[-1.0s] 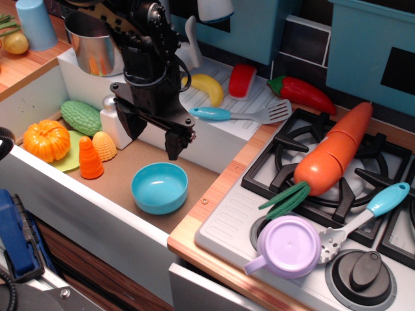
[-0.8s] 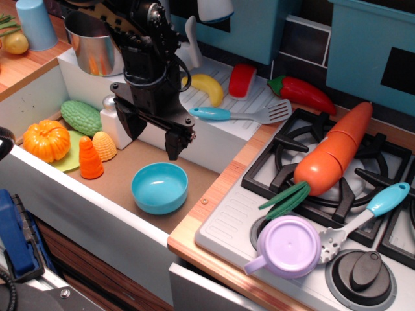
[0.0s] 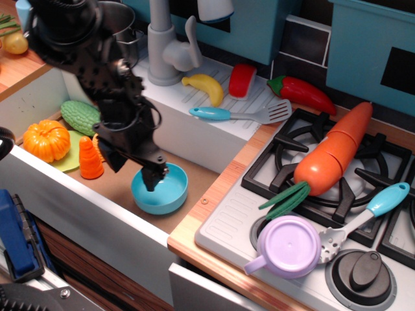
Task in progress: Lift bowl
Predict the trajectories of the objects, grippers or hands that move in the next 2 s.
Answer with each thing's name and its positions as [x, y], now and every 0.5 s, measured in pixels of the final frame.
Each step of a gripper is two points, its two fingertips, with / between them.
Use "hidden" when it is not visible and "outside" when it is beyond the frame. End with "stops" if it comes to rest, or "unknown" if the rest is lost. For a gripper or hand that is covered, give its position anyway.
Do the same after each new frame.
blue bowl: [160, 188] [160, 188] [159, 186] [159, 171] [158, 149]
black robot gripper: [116, 171]/[150, 190] [118, 176]/[148, 192] [131, 180]/[144, 187] [130, 167]/[140, 172] [128, 143]/[137, 148]

